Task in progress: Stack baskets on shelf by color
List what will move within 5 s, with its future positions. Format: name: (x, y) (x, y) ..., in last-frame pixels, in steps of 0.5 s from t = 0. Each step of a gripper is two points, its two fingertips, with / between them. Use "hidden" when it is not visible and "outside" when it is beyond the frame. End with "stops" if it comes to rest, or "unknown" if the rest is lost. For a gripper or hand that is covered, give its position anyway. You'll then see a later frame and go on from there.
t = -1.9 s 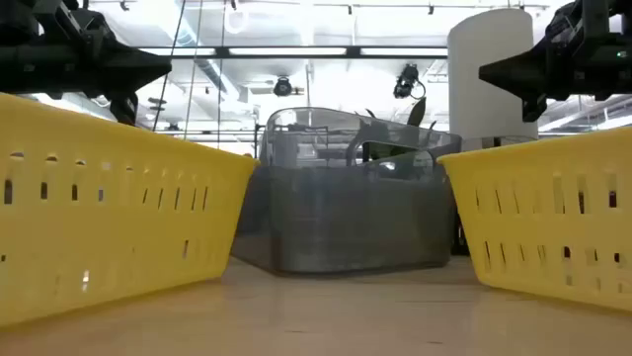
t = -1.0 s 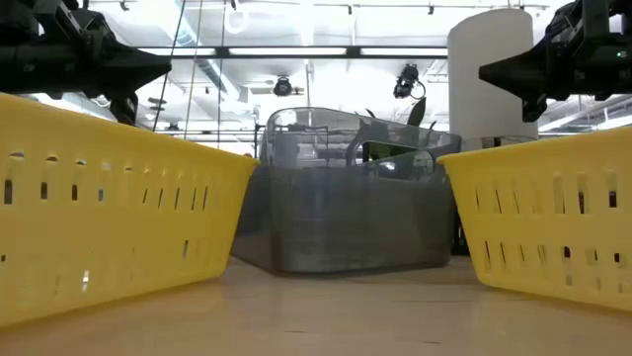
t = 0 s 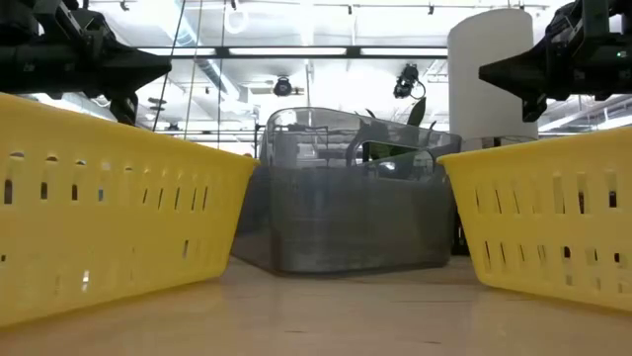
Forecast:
robot's left gripper: (170, 67)/(169, 64) (170, 67)/(169, 63) (111, 43)/(110, 42) (126, 38)/(126, 38) (69, 60)/(69, 60) (65, 83)/(65, 83) (68, 92)/(65, 90) (82, 141)/(59, 138) (70, 164)/(39, 165) (64, 159)/(32, 159) (50, 190)/(28, 191)

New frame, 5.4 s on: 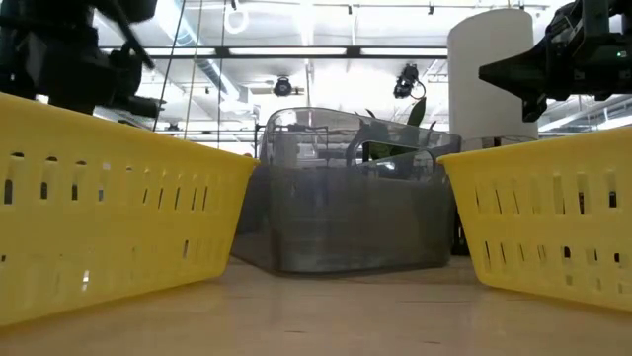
translucent gray bin: hidden (74, 81) (146, 61) (170, 109) (190, 146) hidden hidden hidden hidden hidden hidden
robot's left gripper: (36, 183)/(35, 183) (83, 93)/(83, 93) (170, 84)/(170, 84) (185, 117)/(185, 117) (186, 140)/(186, 140) (189, 152)/(189, 152) (215, 142)/(215, 140) (319, 140)/(318, 137) (369, 170)/(363, 168) (379, 141)/(370, 134) (362, 197)/(350, 193)

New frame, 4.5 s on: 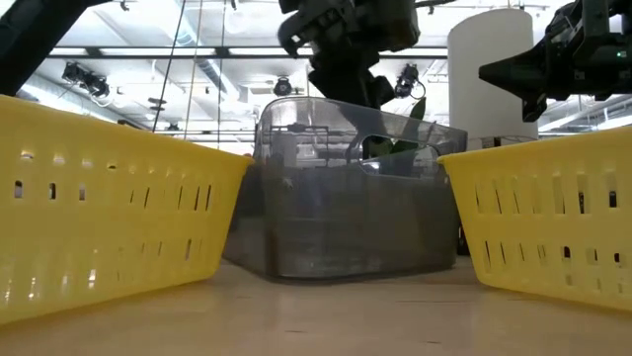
translucent gray bin: (346, 192) (346, 192) (345, 192) (356, 197) (356, 175) (339, 114) (321, 52) (290, 52) (249, 92) (209, 132) hidden
robot's left gripper: (379, 141)/(370, 134) (362, 197)/(350, 193) (352, 210)/(340, 208) (342, 222)/(341, 221) (329, 220)/(329, 220) (324, 162)/(324, 162) (315, 75)/(315, 75) (276, 77)/(275, 77) (235, 92)/(235, 91) (180, 130)/(180, 130) (176, 145)/(176, 145)

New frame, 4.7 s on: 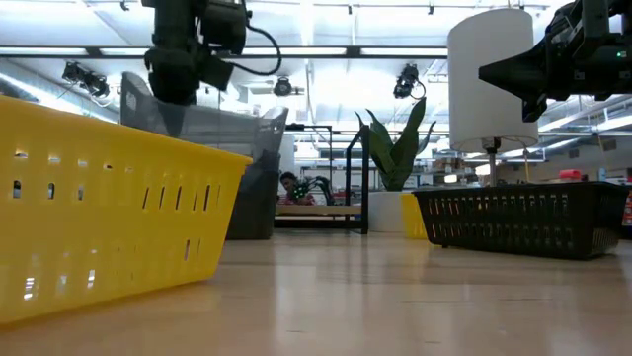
translucent gray bin: (212, 194) (212, 194) (212, 194) (212, 194) (212, 194) (210, 194) (204, 182) (202, 127) (203, 102) (187, 140) (176, 146)
robot's left gripper: (177, 140)/(177, 139) (176, 146)/(175, 144) (151, 141)/(138, 137) (148, 130)/(119, 128) (131, 167)/(84, 167) (126, 188)/(99, 190) (115, 180)/(111, 180) (158, 125)/(155, 124) (197, 91)/(196, 90) (189, 138)/(188, 138) (172, 145)/(171, 145)

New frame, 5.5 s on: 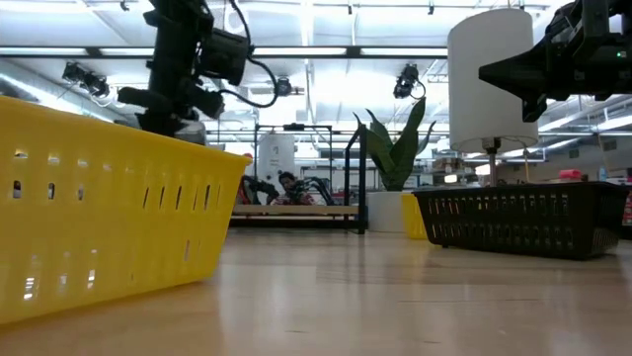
yellow slotted basket: (448, 216) (448, 216) (448, 216) (448, 216) (448, 216) (448, 216) (448, 216) (450, 204) (392, 150) (294, 74) (179, 31)
robot's left gripper: (158, 163)/(157, 163) (163, 157)/(155, 160) (227, 120)/(218, 122) (335, 143)/(335, 146) (412, 148)/(418, 149) (423, 176)/(429, 183) (423, 196)/(427, 202) (426, 198)/(426, 199) (416, 126)/(416, 126) (246, 19)/(244, 18) outside

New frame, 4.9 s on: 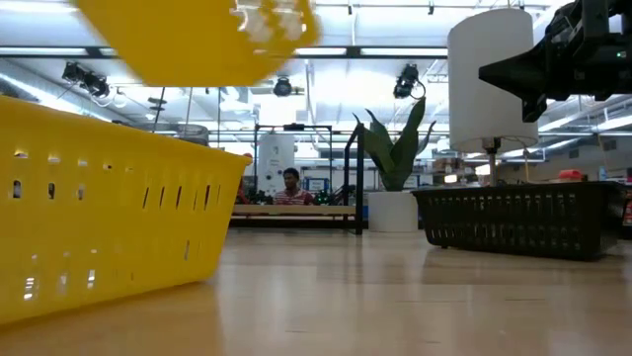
yellow slotted basket: (107, 210) (104, 206) (120, 210) (123, 184) (126, 193) (128, 213) stops
yellow slotted basket: (196, 18) (111, 84) (133, 74) (154, 35) (148, 74) (134, 161) (134, 193) stops
robot's left gripper: outside outside outside outside outside outside (484, 38)/outside outside outside outside outside

